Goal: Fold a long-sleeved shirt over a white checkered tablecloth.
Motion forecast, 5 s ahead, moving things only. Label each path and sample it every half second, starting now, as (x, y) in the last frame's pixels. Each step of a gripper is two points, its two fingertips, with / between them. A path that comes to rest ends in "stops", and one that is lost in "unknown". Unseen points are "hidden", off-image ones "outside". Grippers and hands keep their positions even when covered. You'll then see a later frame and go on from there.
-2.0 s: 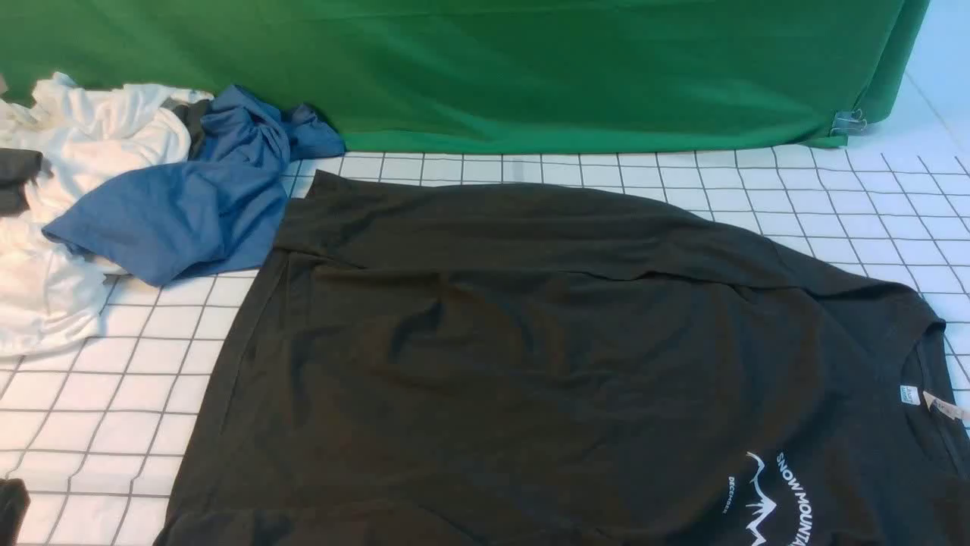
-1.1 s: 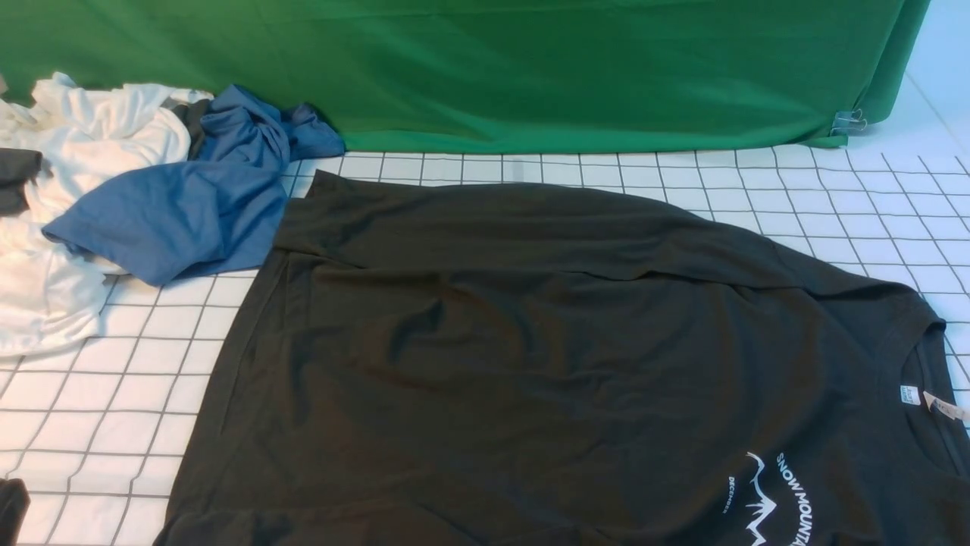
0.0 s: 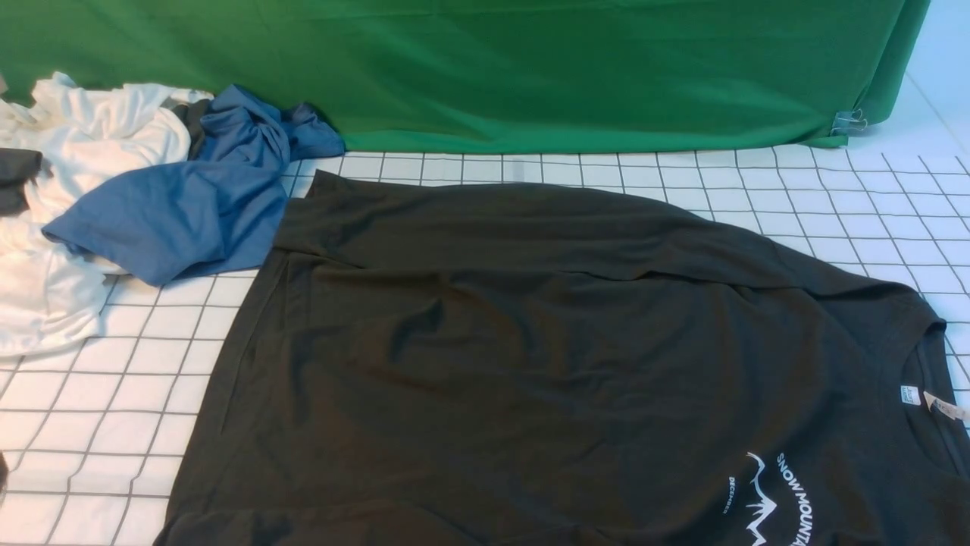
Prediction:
robot's left gripper: outside outside outside outside (144, 377)/(146, 378) (196, 475)/(239, 514) (217, 515)/outside (232, 510)/(241, 521) (229, 475)/(233, 479) (253, 325)/(258, 329) (262, 337)/(266, 341)
robot's right gripper: outside outside outside outside (957, 332)/(959, 331) (911, 332)/(913, 330) (910, 320)/(912, 318) (909, 315)/(910, 314) (908, 308)/(910, 306) (880, 354)/(882, 352) (755, 521)/(771, 488)

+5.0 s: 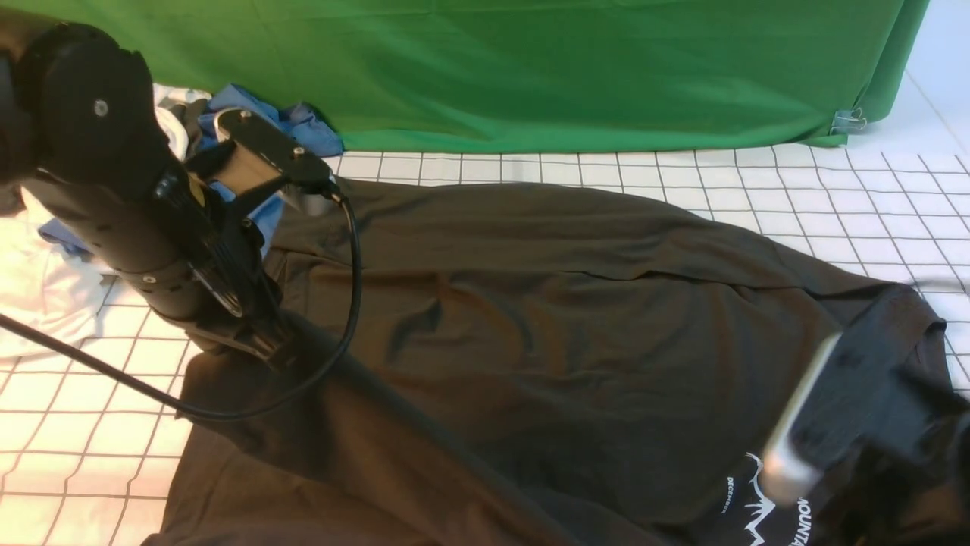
robot's left gripper: (262, 337)/(266, 341) (258, 335)/(263, 339) (276, 354)/(280, 358) (226, 348)/(265, 394) (219, 429)/(230, 479) (277, 432)/(277, 474) (275, 442)/(272, 486) (300, 459)/(295, 499) (302, 462)/(301, 479) (300, 447)/(300, 461) (300, 445)/(300, 446)
robot's right gripper: (755, 521)/(771, 488) (702, 520)/(728, 473) (676, 521)/(705, 466) (672, 514)/(702, 460) (665, 503)/(694, 448) (664, 501)/(694, 446) (659, 492)/(690, 438) (659, 492)/(690, 438) (659, 492)/(690, 438) (659, 492)/(690, 438) (666, 505)/(696, 450)

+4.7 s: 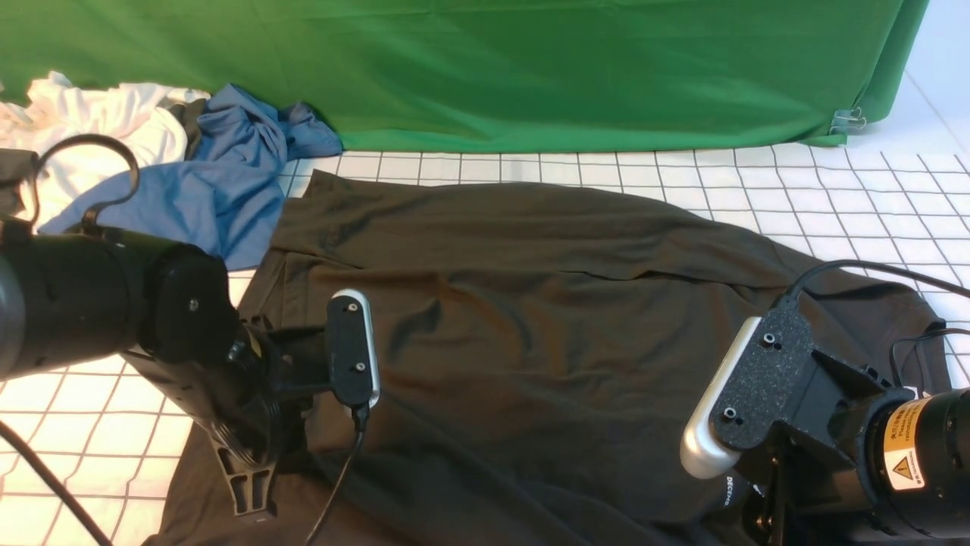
robot's left gripper: (301, 449)/(301, 452) (311, 385)/(311, 386) (306, 340)/(307, 341) (295, 463)/(293, 492) (313, 439)/(309, 492) (315, 444)/(315, 444) (323, 360)/(323, 361) (372, 257)/(372, 258) (403, 198)/(403, 198) (393, 202)/(393, 203) (415, 184)/(415, 185)
robot's right gripper: (659, 492)/(690, 438) (686, 532)/(714, 476) outside/(730, 515) outside/(718, 497) outside/(716, 493) outside/(710, 483) outside/(734, 521) (704, 527)/(739, 465) (745, 441)/(796, 388) (706, 468)/(755, 413) (687, 448)/(736, 405)

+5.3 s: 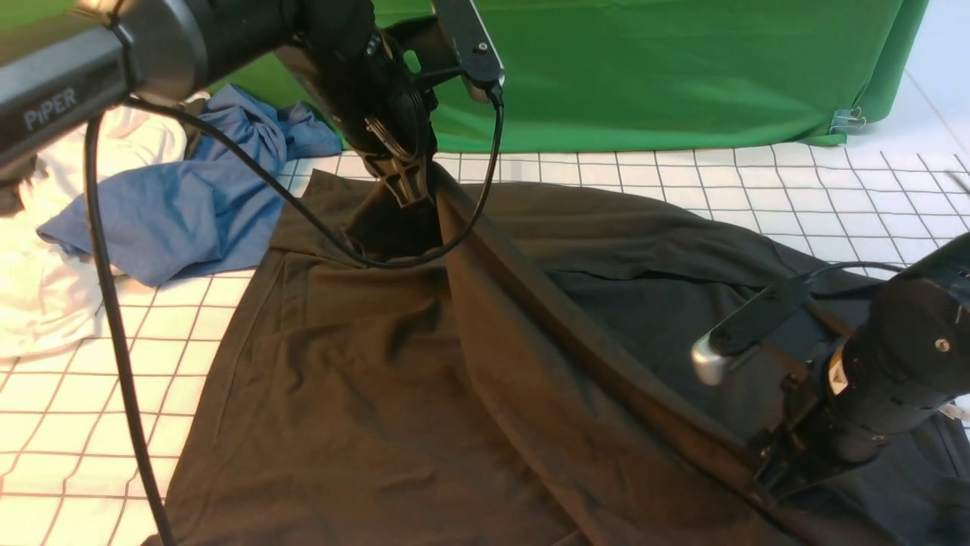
robot's left gripper: (422, 172)/(422, 172) (419, 168)/(419, 169) (419, 168)/(419, 169) (419, 168)/(419, 169) (414, 171)/(415, 172) (428, 161)/(428, 162) (438, 162)/(443, 170) (381, 150)/(434, 188) (330, 370)/(344, 378) (236, 517)/(236, 517) (257, 414)/(257, 414)
robot's right gripper: (712, 462)/(761, 419) (699, 434)/(730, 405) (723, 426)/(754, 402) (715, 427)/(738, 409) (730, 388)/(732, 386) (771, 364)/(773, 363) (769, 388)/(777, 384) (783, 415)/(830, 393) (819, 520)/(860, 504) (876, 541)/(883, 537) (839, 512)/(915, 481)

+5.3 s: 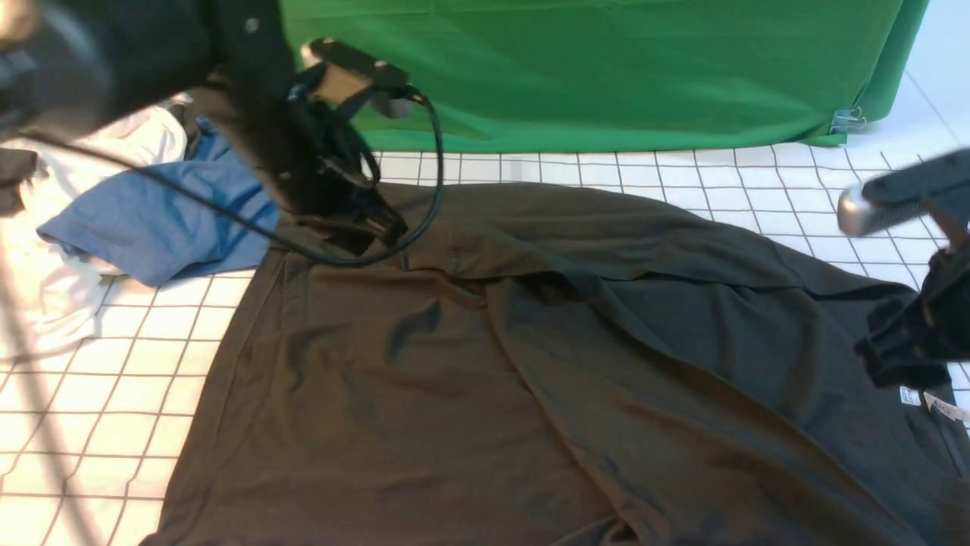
robot's left gripper: (360, 243)/(363, 245) (423, 298)/(448, 328) (479, 207)/(498, 218) (415, 184)/(445, 200) (281, 193)/(320, 201) (284, 233)/(319, 237) (299, 214)/(301, 214) (294, 211)/(306, 213) (291, 208)/(305, 211) (282, 228)/(310, 233) (301, 208)/(301, 208)
robot's right gripper: (823, 334)/(886, 310) (816, 309)/(878, 285) (814, 302)/(876, 278) (814, 302)/(876, 278) (806, 282)/(868, 258) (786, 280)/(848, 255) stops

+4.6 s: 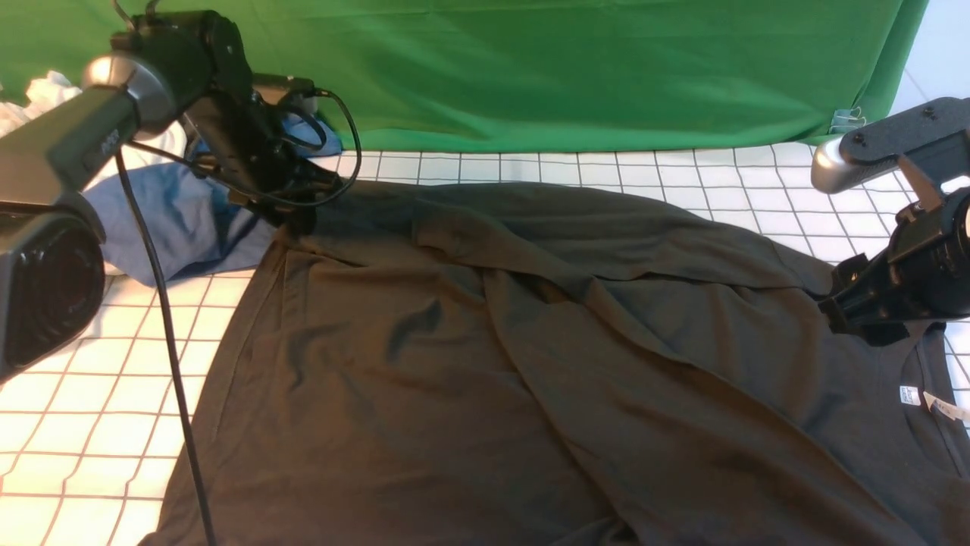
dark long-sleeved shirt: (547, 382) (547, 382) (542, 371) (541, 365) (546, 362) (547, 362) (547, 362) (547, 364) (547, 365) (547, 365) (540, 378)
robot's left gripper: (286, 224)/(306, 228) (305, 206)/(306, 206) (320, 55)/(321, 55) outside outside outside outside outside outside outside (363, 106)/(364, 106)
robot's right gripper: (786, 279)/(847, 254) (783, 272)/(843, 244) (734, 251)/(748, 243) (726, 251)/(739, 244) (723, 244)/(737, 237) (653, 251)/(663, 247) (607, 277)/(615, 273) (672, 243)/(680, 240) (723, 202)/(733, 199) (743, 199)/(754, 196) (789, 97)/(805, 92)

